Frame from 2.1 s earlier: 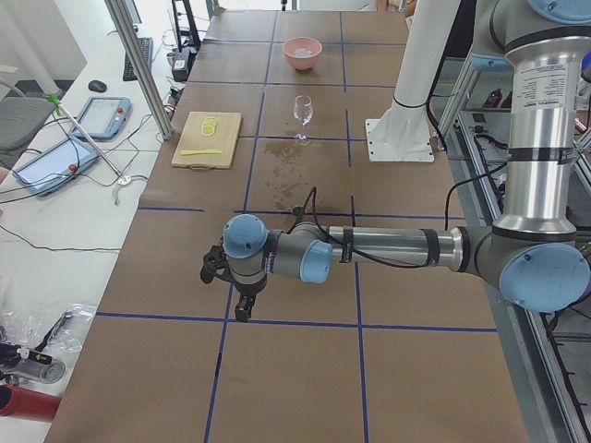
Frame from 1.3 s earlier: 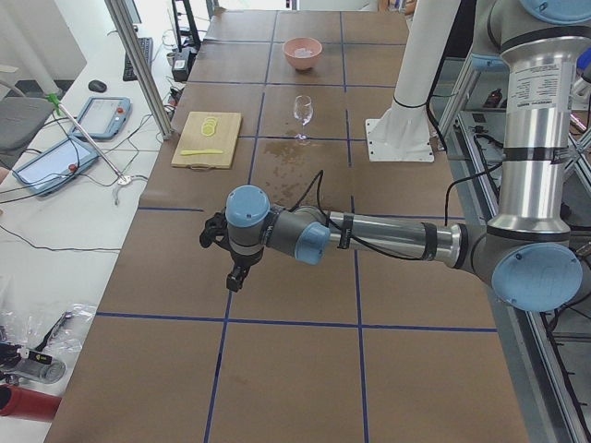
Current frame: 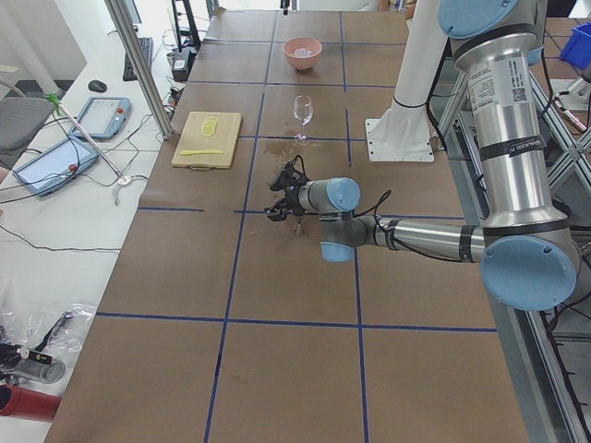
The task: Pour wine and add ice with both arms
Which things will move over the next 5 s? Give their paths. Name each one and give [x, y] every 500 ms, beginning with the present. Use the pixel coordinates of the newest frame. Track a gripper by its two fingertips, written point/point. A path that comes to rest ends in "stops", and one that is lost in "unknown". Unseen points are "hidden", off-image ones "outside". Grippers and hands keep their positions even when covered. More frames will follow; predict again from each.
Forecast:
robot's left gripper: [265, 210]/[279, 187] [283, 218]/[296, 197] [295, 222]/[306, 201] [301, 226]/[310, 206] [300, 229]/[308, 209] [297, 231]/[304, 211] [296, 229]/[302, 211] [295, 229]/[300, 214] [295, 229]/[300, 215] stops

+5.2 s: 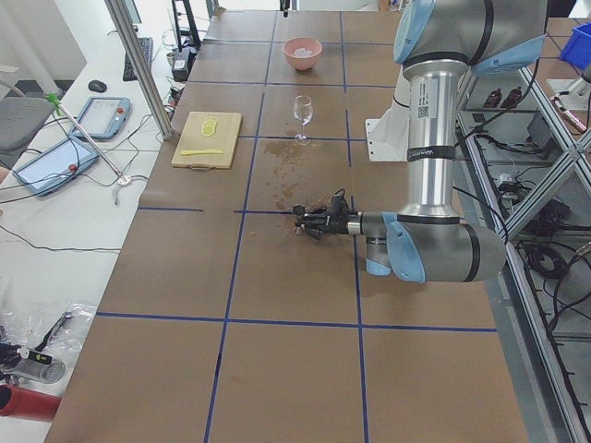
small steel jigger: [299, 220] [298, 219] [298, 212] [298, 202] [299, 181] [299, 160] [299, 140] [299, 123] [300, 116] [300, 109] [299, 106]
robot's left gripper: [295, 224]/[297, 219] [295, 222]/[296, 217] [294, 219]/[296, 214] [295, 205]/[296, 200] [295, 176]/[296, 172] [294, 158]/[296, 154] [294, 144]/[296, 140] [294, 128]/[296, 126] [295, 116]/[297, 113] [295, 112]/[297, 111] [295, 108]/[297, 107]

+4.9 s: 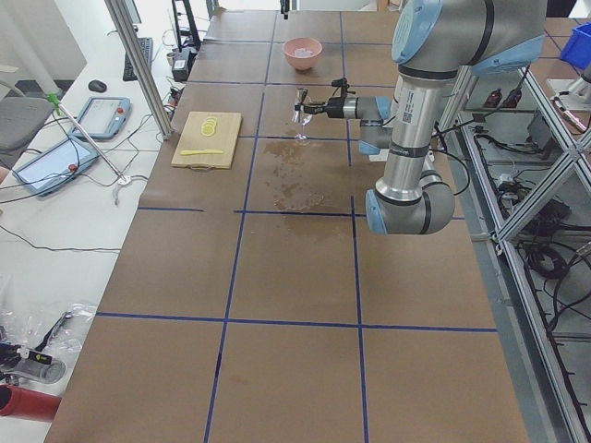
small steel jigger: [299, 106] [299, 105] [297, 104] [294, 103] [293, 101] [291, 100] [290, 99] [290, 97] [289, 96] [289, 97] [290, 132]
robot's left gripper: [295, 108]/[297, 108] [295, 106]/[296, 106] [293, 106]/[295, 107] [290, 105]/[291, 107] [289, 103]/[290, 106] [288, 101]/[290, 104] [288, 100]/[289, 104] [287, 97]/[288, 101] [287, 96]/[288, 101] [285, 97]/[286, 100] [285, 126]/[287, 126]

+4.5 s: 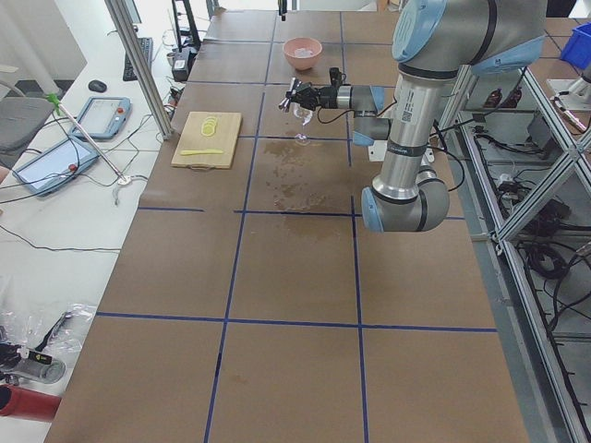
small steel jigger: [289, 95] [290, 131] [291, 166] [293, 202] [295, 216] [299, 218] [303, 218] [305, 219] [308, 221] stops
robot's left gripper: [285, 97]/[286, 100] [285, 124]/[287, 124] [285, 172]/[287, 169] [287, 208]/[289, 204] [290, 222]/[292, 218] [291, 224]/[293, 220] [299, 222]/[301, 217] [302, 225]/[303, 221] [305, 225]/[306, 221] stops

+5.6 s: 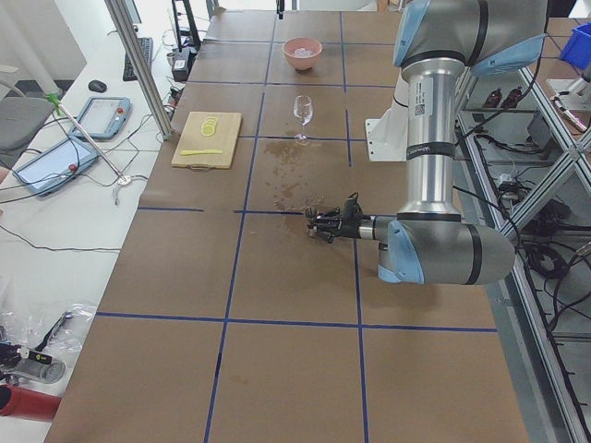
robot's left gripper: [308, 226]/[309, 221] [308, 226]/[310, 221] [309, 233]/[315, 217] [315, 239]/[326, 221] [327, 253]/[341, 237] [323, 277]/[339, 262] [284, 280]/[303, 266] [281, 284]/[299, 265] [279, 280]/[296, 260] [279, 278]/[296, 258] [263, 277]/[278, 253]
robot's right gripper: [279, 21]/[277, 16] [279, 21]/[277, 17] [279, 21]/[277, 16] [279, 21]/[277, 17] [280, 26]/[279, 21] [288, 42]/[287, 37] [293, 47]/[293, 42] [299, 53]/[300, 47] [301, 54]/[303, 50] [301, 54]/[301, 52] [296, 50]/[296, 49]

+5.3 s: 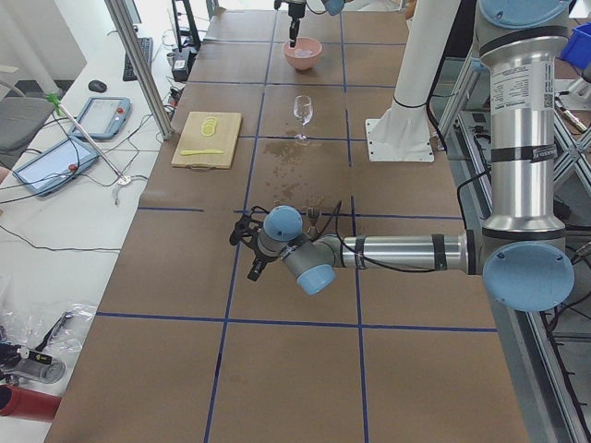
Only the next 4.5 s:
clear ice cube: [292, 47] [296, 66] [299, 81] [300, 87] [301, 94] [302, 106] [303, 117] stops
robot's left gripper: [253, 274]/[267, 249] [230, 290]/[250, 267] [227, 301]/[247, 275] [230, 303]/[250, 277] [234, 305]/[254, 279] [237, 307]/[257, 281] [238, 307]/[258, 281] [236, 303]/[255, 277] [233, 298]/[252, 272] [235, 296]/[254, 269]
robot's right gripper: [290, 48]/[291, 47] [291, 64]/[293, 63] [302, 84]/[303, 82] [307, 92]/[309, 90] [300, 97]/[302, 95] [298, 95]/[300, 93] [297, 95]/[301, 90] [287, 74]/[292, 69] [277, 44]/[279, 35] [272, 18]/[271, 9]

